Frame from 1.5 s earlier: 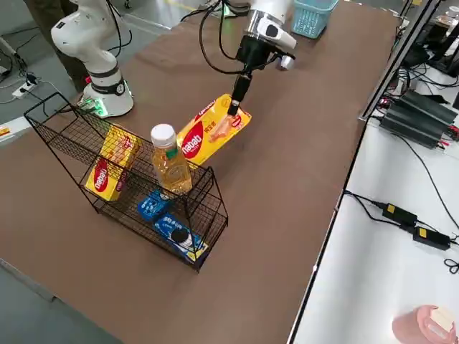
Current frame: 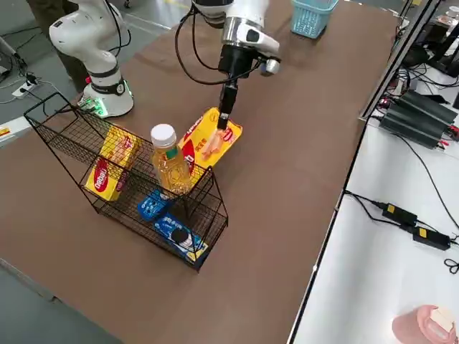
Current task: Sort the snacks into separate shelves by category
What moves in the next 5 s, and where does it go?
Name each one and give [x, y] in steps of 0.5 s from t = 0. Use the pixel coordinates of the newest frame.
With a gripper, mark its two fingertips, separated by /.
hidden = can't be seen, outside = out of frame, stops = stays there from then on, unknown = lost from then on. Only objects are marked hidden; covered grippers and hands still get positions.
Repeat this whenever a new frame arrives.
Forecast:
yellow Nabati wafer pack: [204, 148] [198, 160] [194, 170] [192, 174] [189, 178] [185, 186] [180, 194] stops
robot's right gripper: [222, 127]/[221, 126] [208, 141]/[210, 139] [212, 150]/[213, 147] [207, 157]/[209, 153] [206, 157]/[209, 153] [206, 156]/[209, 150] [205, 156]/[211, 147] [205, 151]/[222, 139] [221, 126]/[242, 117] [237, 94]/[252, 86] [242, 91]/[254, 79]

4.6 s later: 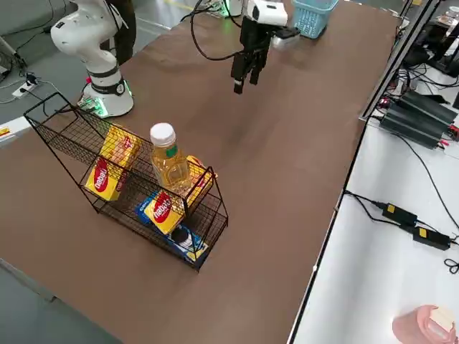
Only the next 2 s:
robot's right gripper: [238, 92]/[253, 84] [242, 90]/[254, 77] [240, 64]/[253, 49] [240, 53]/[253, 40] [242, 57]/[255, 43]

